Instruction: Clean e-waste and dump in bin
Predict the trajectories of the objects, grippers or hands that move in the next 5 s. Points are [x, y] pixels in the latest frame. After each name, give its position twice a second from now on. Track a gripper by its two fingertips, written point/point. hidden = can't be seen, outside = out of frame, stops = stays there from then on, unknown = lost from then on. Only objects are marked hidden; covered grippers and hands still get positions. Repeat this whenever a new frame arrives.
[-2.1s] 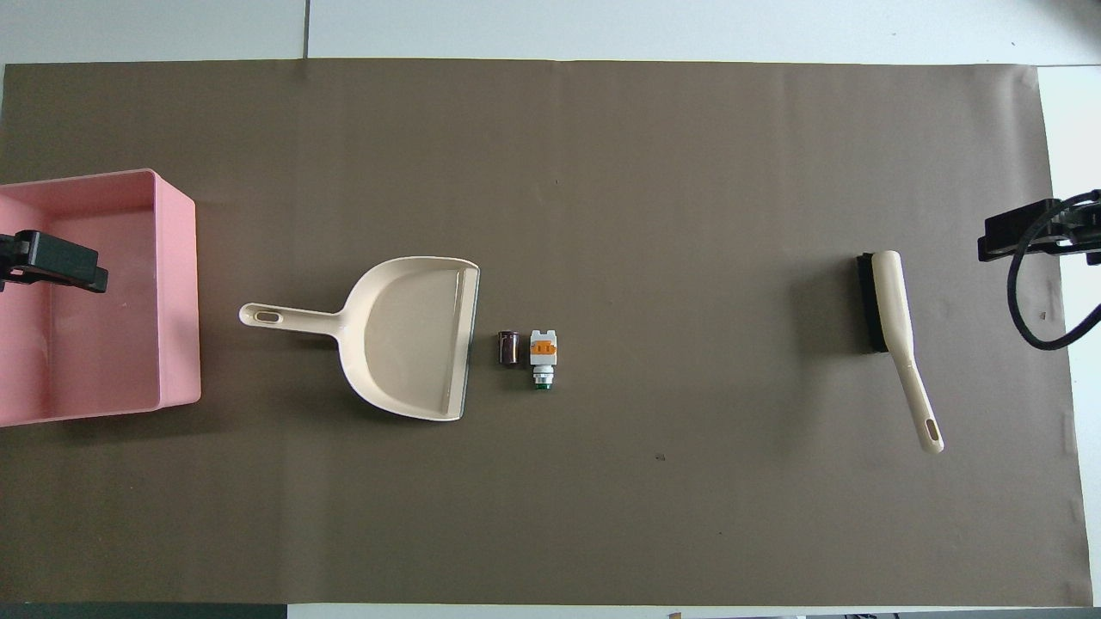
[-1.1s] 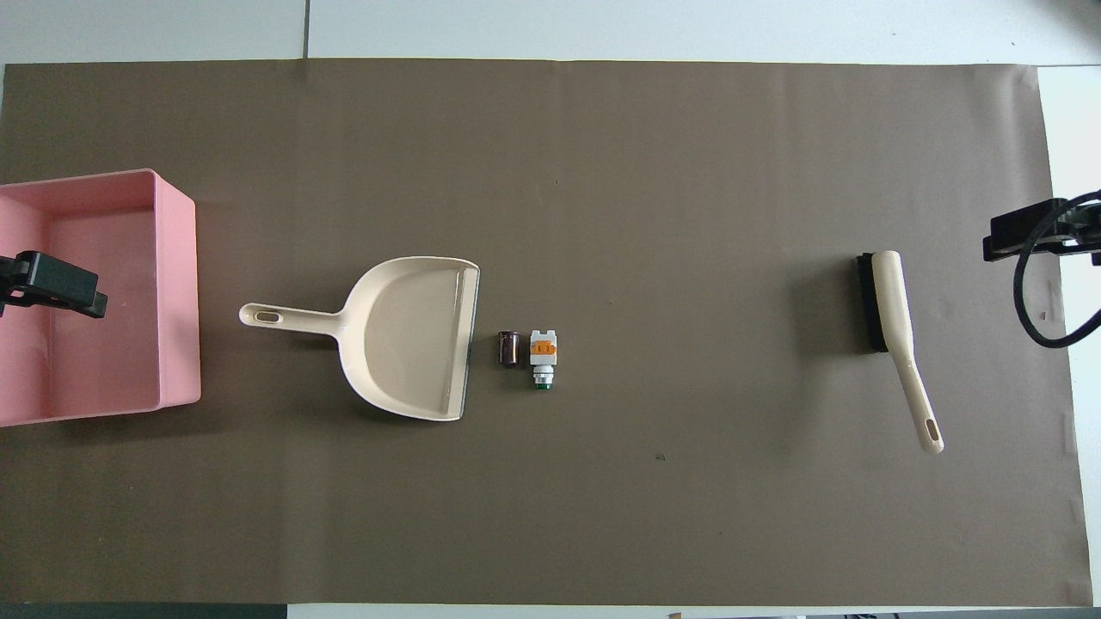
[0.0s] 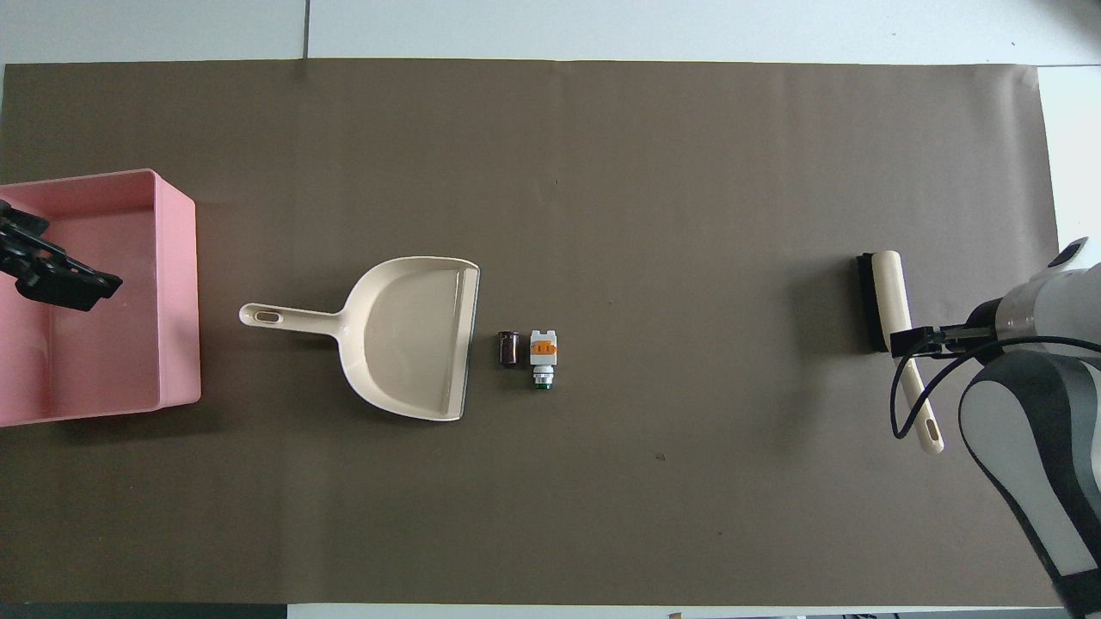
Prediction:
beige dustpan: [385, 335] [385, 335] [385, 335] [385, 335] [385, 335] [387, 330] [381, 321] [362, 320] [375, 334] [380, 340] [380, 342]
beige hand brush with black bristles: [898, 340] [898, 340] [898, 340] [898, 340] [899, 340] [878, 331] [797, 330] [664, 365] [604, 390] [536, 395] [458, 400]
dark cylindrical capacitor: [509, 349] [509, 349] [509, 349] [509, 349] [509, 349] [509, 349] [509, 349] [509, 349] [509, 349] [481, 349] hidden
white push-button switch: [544, 358] [544, 358] [544, 358] [544, 358] [544, 358] [544, 358] [544, 358] [544, 358] [544, 358] [506, 358] [436, 359]
robot's left gripper: [101, 283]/[32, 230] [170, 304]/[156, 228] [266, 327]/[264, 262] [295, 347]/[296, 289] [309, 349]/[307, 295] [317, 337]/[316, 309] [302, 332]/[300, 309] [285, 321]/[288, 297] [301, 332]/[305, 308] [305, 337]/[309, 314] [305, 340]/[309, 317]
robot's right gripper: [971, 345]/[898, 347] [959, 378]/[894, 385] [944, 385]/[882, 389] [939, 388]/[881, 391] [919, 393]/[900, 394] [924, 379]/[906, 379] [809, 390]/[789, 387] [670, 422]/[650, 420] [609, 444]/[591, 444] [548, 448]/[531, 447] [446, 459]/[428, 458]

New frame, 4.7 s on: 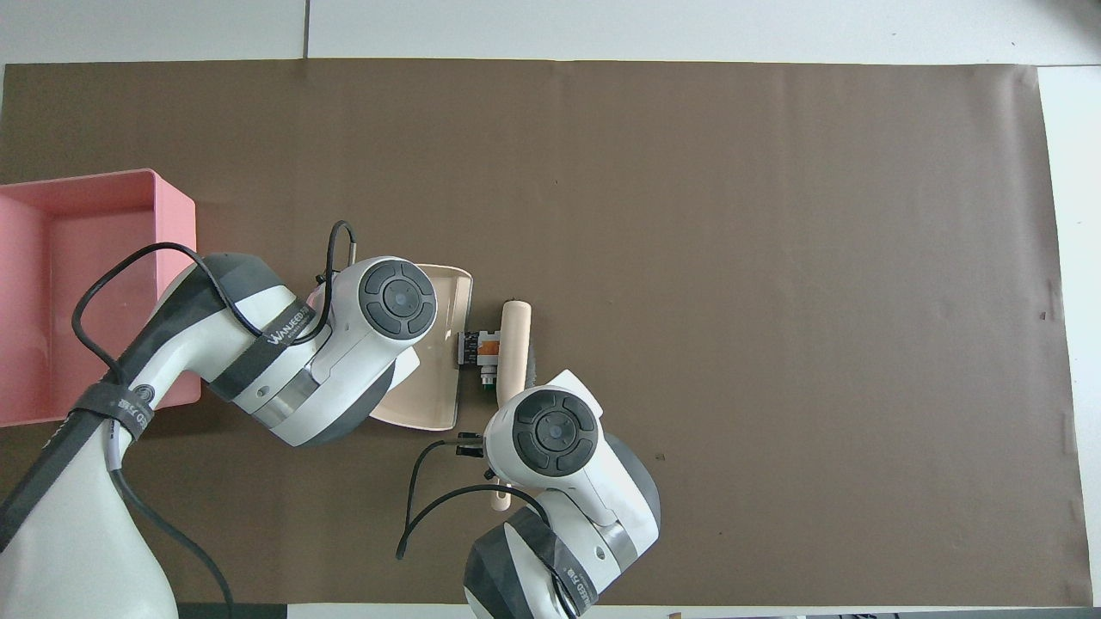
beige dustpan: [380, 342] [380, 342] [378, 342] [357, 334] [332, 323] [245, 300] [132, 292] [34, 292] [0, 291] [0, 300] [0, 306]
beige hand brush with black bristles: [509, 395] [437, 403] [443, 406] [510, 407] [667, 374] [834, 311] [929, 291] [930, 313] [922, 332] [920, 336] [918, 340]
dark cylindrical capacitor: [468, 349] hidden hidden [377, 337] [360, 326] [278, 304] [150, 296] hidden hidden hidden hidden
white push-button switch: [489, 358] [415, 359] [414, 359] [397, 350] [379, 338] [300, 312] [193, 303] [76, 305] [0, 303] [7, 315] [57, 332]
robot's left gripper: [305, 339]/[309, 316] [305, 341]/[309, 318] [305, 340]/[309, 317] [282, 335]/[285, 311] [261, 324]/[263, 300] [173, 312]/[173, 287] [37, 313]/[35, 285] outside outside outside outside
robot's right gripper: [510, 449]/[493, 448] [431, 458]/[413, 456] [441, 465]/[422, 463] [512, 474]/[492, 474] [679, 436]/[657, 434] [871, 368]/[849, 368] [964, 340]/[943, 339] [948, 372]/[929, 373] [941, 385]/[923, 386] stops

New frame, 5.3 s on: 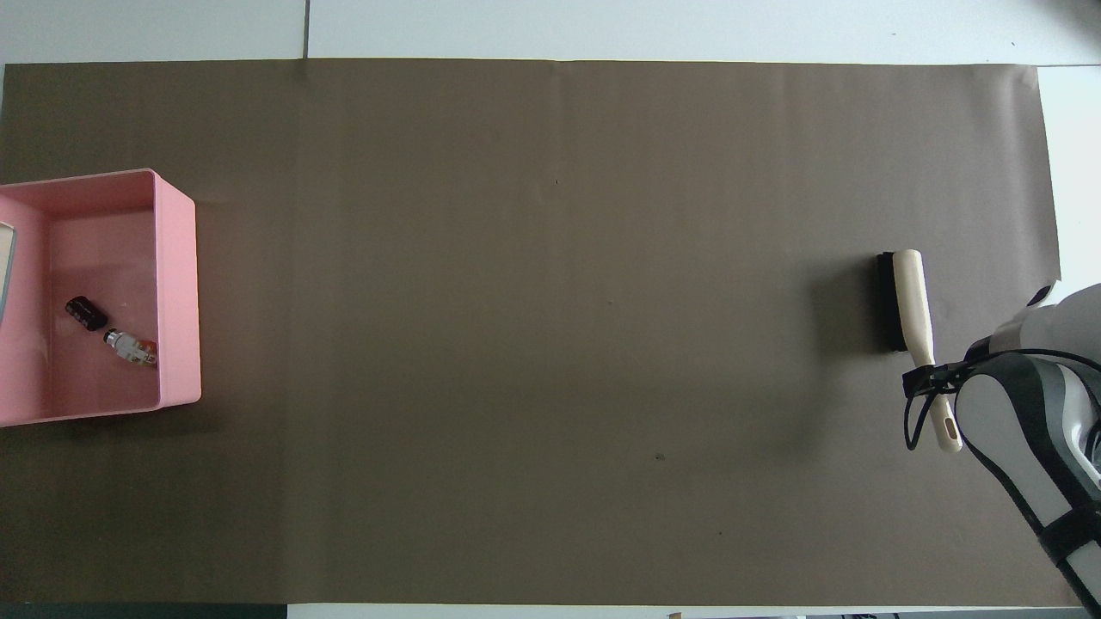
beige dustpan: [0, 306] [0, 313] [47, 314] [198, 320] [313, 331] [349, 335] [377, 335] [389, 334] stops
dark cylindrical capacitor: [86, 313] [70, 332] hidden [64, 330] hidden hidden hidden hidden hidden [71, 335] [77, 324]
robot's left gripper: outside outside outside [114, 305]/[124, 279] [250, 322]/[257, 298] [280, 326]/[285, 303] [312, 333]/[315, 311] [322, 345]/[322, 314] [295, 353]/[271, 293] [190, 336]/[124, 310] [97, 294]/[14, 283]
robot's right gripper: [964, 384]/[912, 387] [1019, 324]/[945, 328] [975, 305]/[892, 291] [1028, 277]/[932, 257] [1032, 262]/[937, 249] [1021, 276]/[927, 264] [1035, 270]/[938, 257] [1032, 270]/[935, 257] [1046, 271]/[949, 256] stops

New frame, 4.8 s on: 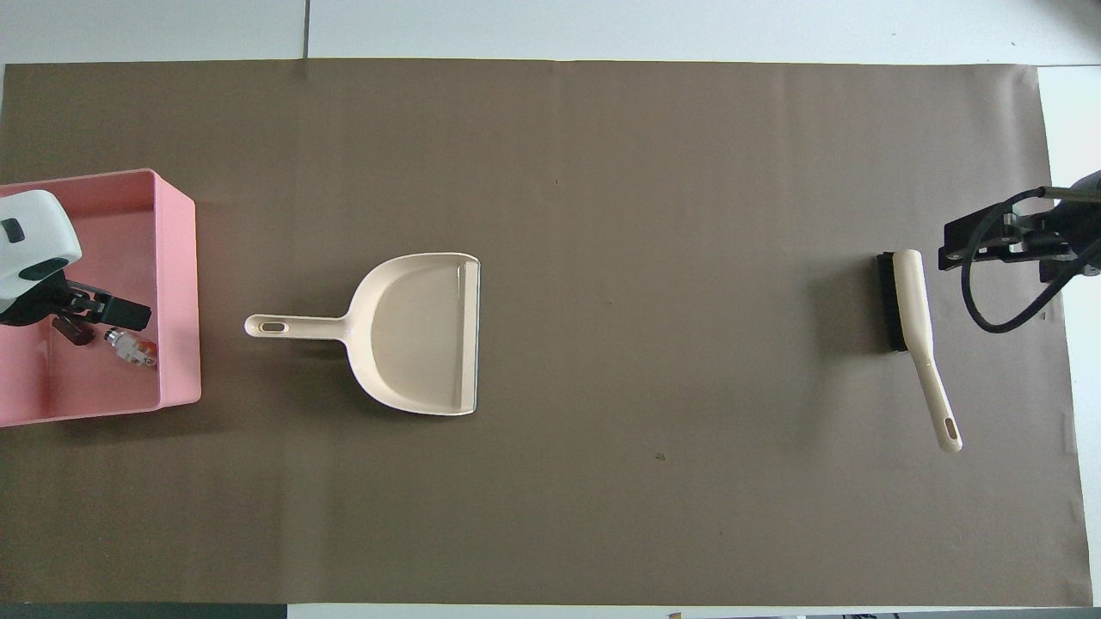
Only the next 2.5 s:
robot's left gripper: [132, 314]/[56, 295] [90, 269]/[4, 268] [93, 265]/[7, 276] [88, 261]/[1, 272] [88, 266]/outside [79, 270]/outside
robot's right gripper: [1044, 268]/[947, 258] [1047, 268]/[950, 258] [1073, 268]/[970, 262] stops

